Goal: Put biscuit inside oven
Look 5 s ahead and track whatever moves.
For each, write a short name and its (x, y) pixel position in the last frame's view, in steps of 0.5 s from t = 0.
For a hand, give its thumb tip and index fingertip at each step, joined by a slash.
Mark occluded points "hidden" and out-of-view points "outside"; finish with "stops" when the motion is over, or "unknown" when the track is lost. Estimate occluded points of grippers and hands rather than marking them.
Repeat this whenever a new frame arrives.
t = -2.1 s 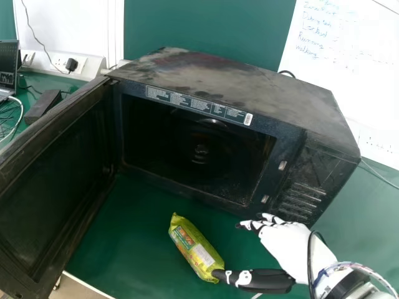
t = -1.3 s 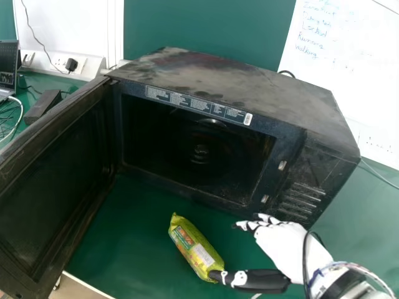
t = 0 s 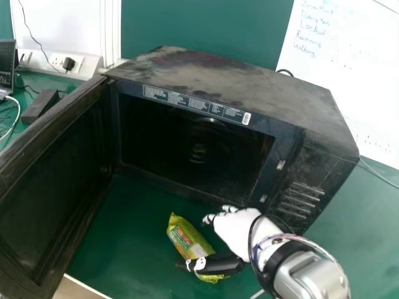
green biscuit packet: (195, 248) (195, 248) (195, 248) (195, 248) (194, 247) (193, 245) (190, 240) (186, 242) (181, 228) (185, 205) (187, 190)
right robot hand: (176, 265)/(203, 224) (181, 272)/(206, 237) (181, 274)/(208, 241) (177, 268)/(204, 237) (179, 262)/(203, 235) (184, 257)/(202, 234) (178, 249)/(199, 231) (173, 250)/(196, 232) (168, 234)/(192, 217) (169, 209)/(195, 195) (171, 195)/(197, 180)

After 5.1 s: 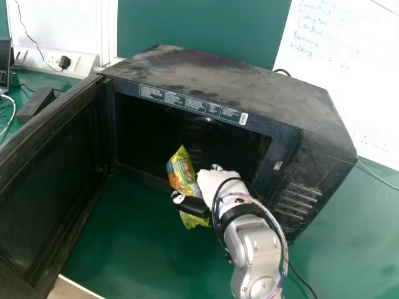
green biscuit packet: (188, 188) (188, 176) (184, 166) (184, 160) (185, 153) (189, 148) (193, 145) (191, 147) (183, 151) (179, 152) (178, 152)
right robot hand: (172, 193)/(197, 178) (173, 179)/(198, 166) (170, 169)/(193, 157) (170, 162)/(193, 151) (171, 155)/(194, 145) (176, 149)/(198, 140) (180, 147)/(202, 138) (181, 149)/(203, 141) (177, 153)/(201, 144) (173, 154)/(199, 144) (172, 160)/(199, 146)

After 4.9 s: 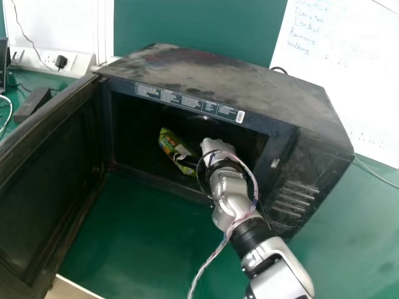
black microwave door: (49, 184) (49, 184) (49, 184) (49, 184) (49, 184) (49, 184) (49, 185) (50, 186) (50, 187) (52, 189) (62, 194)
right robot hand: (174, 157)/(200, 145) (163, 174)/(193, 153) (163, 181)/(191, 158) (169, 183)/(199, 160) (177, 182)/(208, 162) (190, 178)/(218, 167) (202, 200)/(225, 182) (228, 216)/(238, 197) (254, 231)/(250, 211) (268, 246)/(263, 224) (277, 253)/(272, 235)

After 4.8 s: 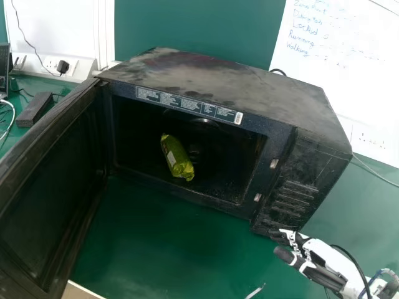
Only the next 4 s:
black microwave door: (53, 191) (75, 198) (104, 196) (133, 193) (158, 183) (178, 172) (188, 161) (190, 158) (191, 155)
right robot hand: (274, 250)/(269, 232) (282, 257)/(276, 239) (286, 258)/(281, 240) (291, 260)/(286, 240) (291, 260)/(287, 241) (292, 260)/(289, 242) (295, 262)/(291, 245) (299, 263)/(292, 248) (292, 266)/(289, 250)
left robot hand: outside (7, 237)/(44, 175) (22, 237)/(65, 181) (36, 238)/(87, 186) (74, 248)/(125, 197) (107, 250)/(158, 202) (132, 241)/(181, 202) (176, 213)/(208, 179) (201, 198)/(219, 167)

